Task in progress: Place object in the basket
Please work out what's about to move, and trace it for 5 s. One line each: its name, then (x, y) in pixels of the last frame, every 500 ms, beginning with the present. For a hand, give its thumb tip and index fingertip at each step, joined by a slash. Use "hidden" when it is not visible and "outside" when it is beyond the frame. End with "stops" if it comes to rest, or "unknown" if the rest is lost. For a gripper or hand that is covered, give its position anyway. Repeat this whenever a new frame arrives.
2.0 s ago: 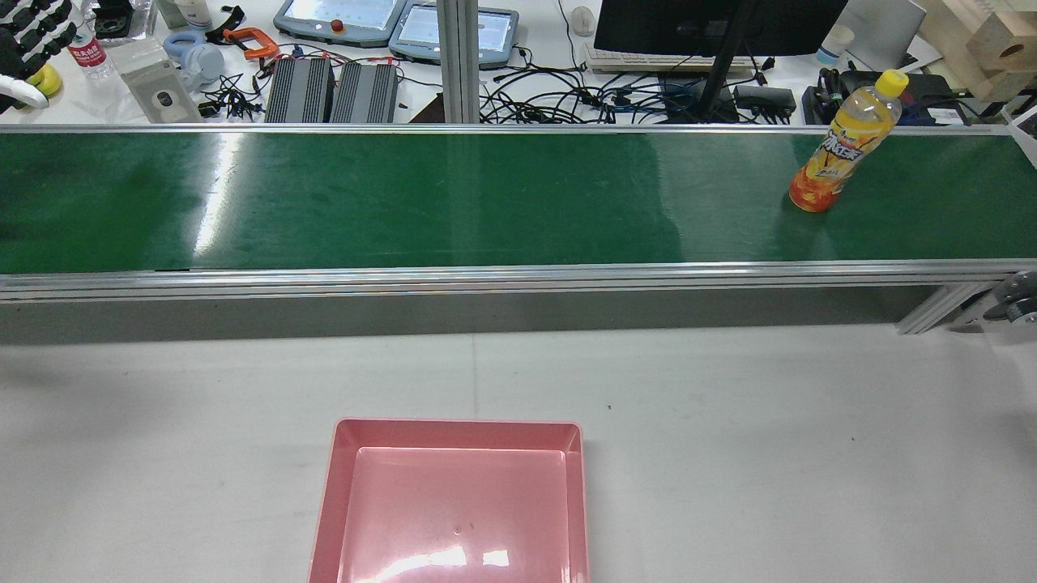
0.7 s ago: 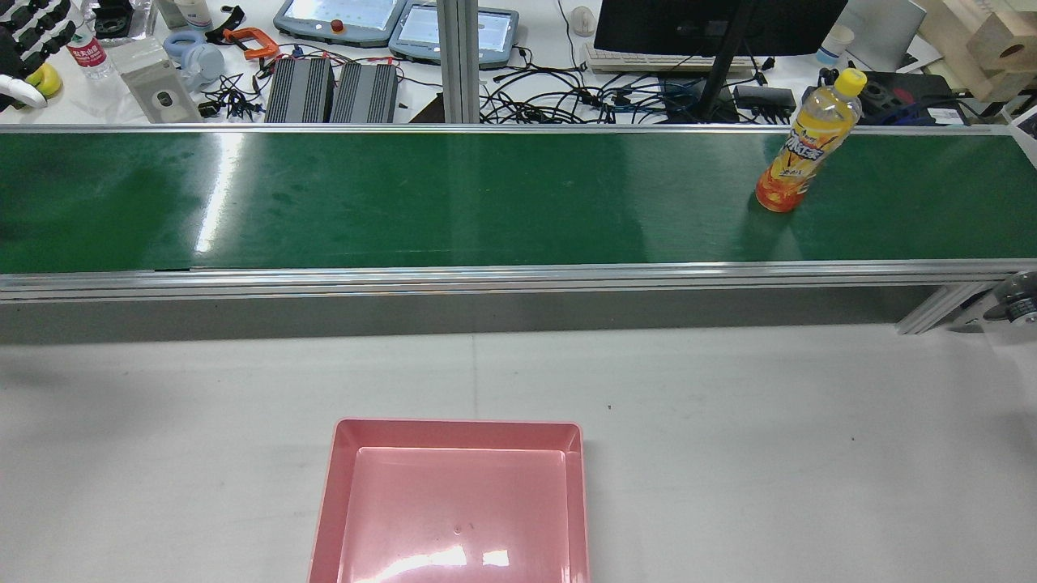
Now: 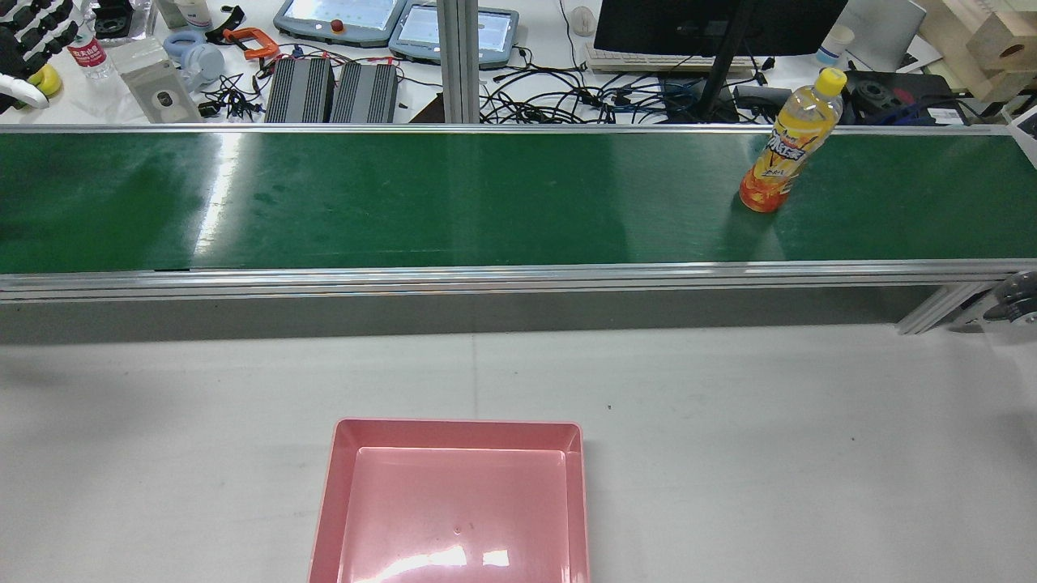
juice bottle with yellow cap: (792, 141) (778, 141) (764, 141) (749, 141) (735, 141) (720, 141) (705, 141) (691, 141) (676, 141) (661, 141) (646, 141)

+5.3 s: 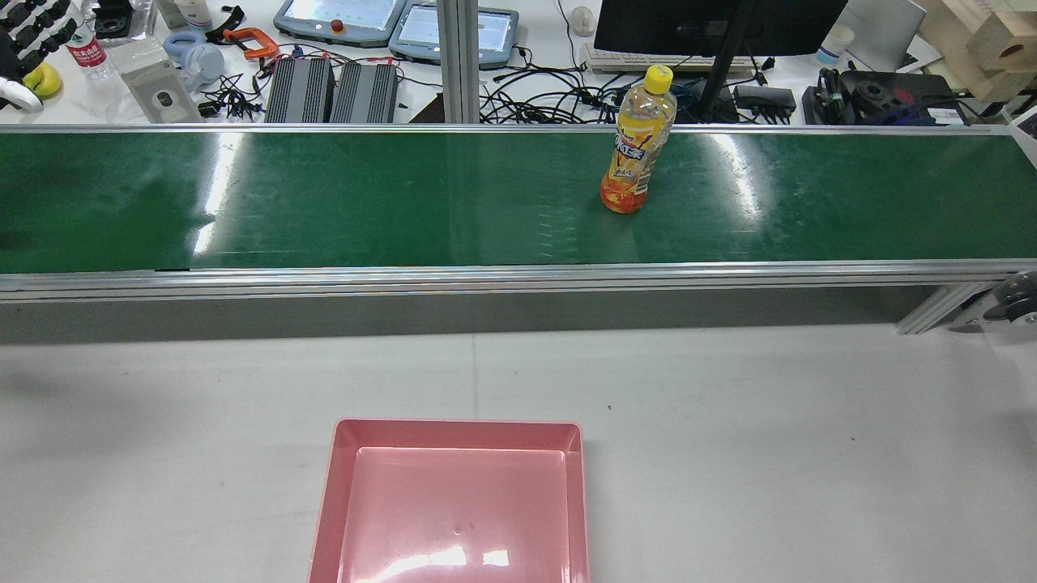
juice bottle with yellow cap: (638, 141) (624, 141) (609, 141) (595, 141) (580, 141) (565, 141) (550, 141) (534, 141) (518, 140) (504, 139) (489, 139)
black and white robot hand: (39, 107)/(54, 0) (40, 107)/(55, 0) (46, 109)/(60, 0) (50, 110)/(64, 0) (50, 109)/(65, 0) (50, 108)/(65, 0) (49, 108)/(64, 0) (48, 110)/(63, 0) (47, 111)/(63, 0) (50, 112)/(66, 0) (59, 117)/(75, 0)

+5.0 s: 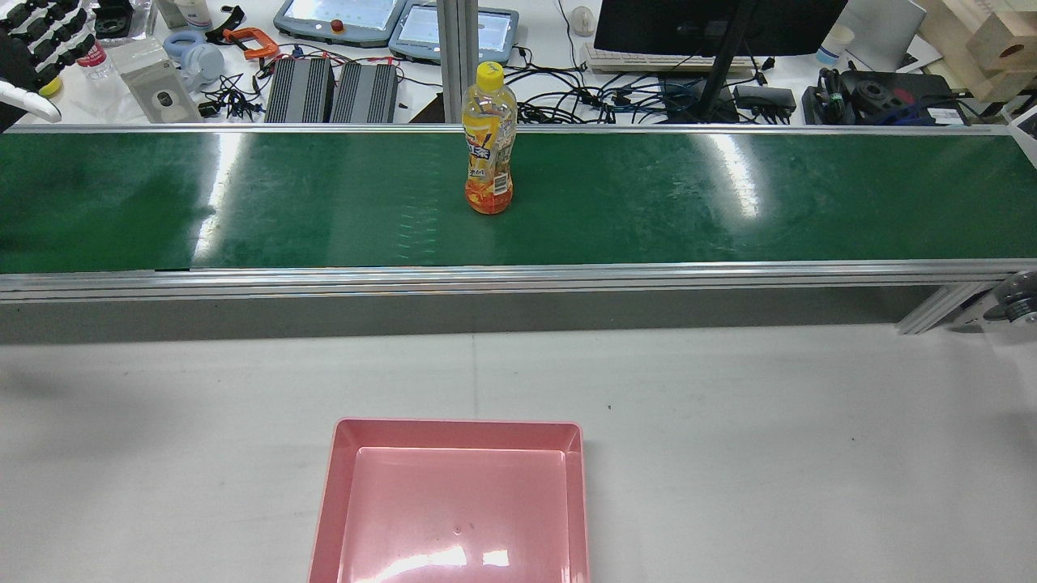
juice bottle with yellow cap: (489, 139) (474, 139) (458, 139) (443, 139) (427, 139) (411, 139) (396, 139) (380, 139) (364, 139) (349, 138) (334, 138)
black and white robot hand: (58, 117)/(75, 0) (90, 128)/(109, 6) (121, 139)/(144, 11) (150, 150)/(168, 17) (176, 163)/(175, 23) (197, 171)/(195, 30) (215, 175)/(226, 36) (231, 178)/(254, 43) (247, 180)/(272, 50) (271, 185)/(295, 57) (278, 185)/(302, 55)

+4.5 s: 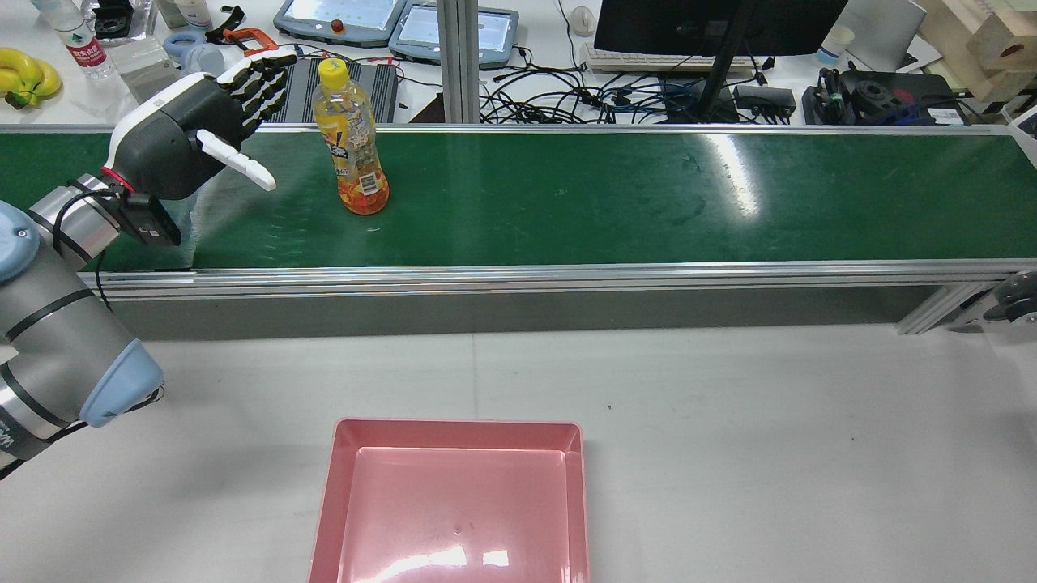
juice bottle with yellow cap: (350, 138) (335, 138) (319, 138) (303, 138) (286, 138) (270, 138) (259, 135) (257, 132) (295, 194) (339, 268) (422, 406)
black and white robot hand: (271, 185)/(295, 57) (278, 185)/(302, 55) (284, 186)/(309, 54) (290, 192)/(318, 62) (293, 197)/(324, 69) (291, 185)/(326, 67) (269, 166)/(302, 117) (267, 154)/(298, 125) (301, 223)/(339, 190) (340, 304)/(387, 264) (419, 458)/(482, 370)

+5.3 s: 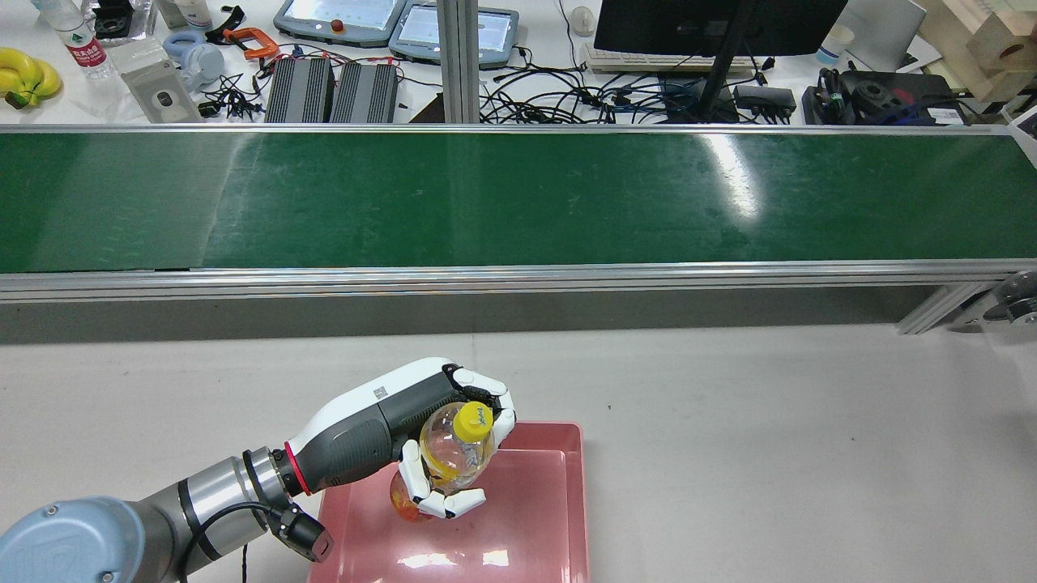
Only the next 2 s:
juice bottle with yellow cap: (447, 458) (441, 475) (416, 481) (399, 494) (384, 508)
black and white robot hand: (447, 513)/(507, 424) (450, 570)/(507, 440) (412, 581)/(520, 417) (415, 581)/(518, 385) (423, 581)/(514, 355)

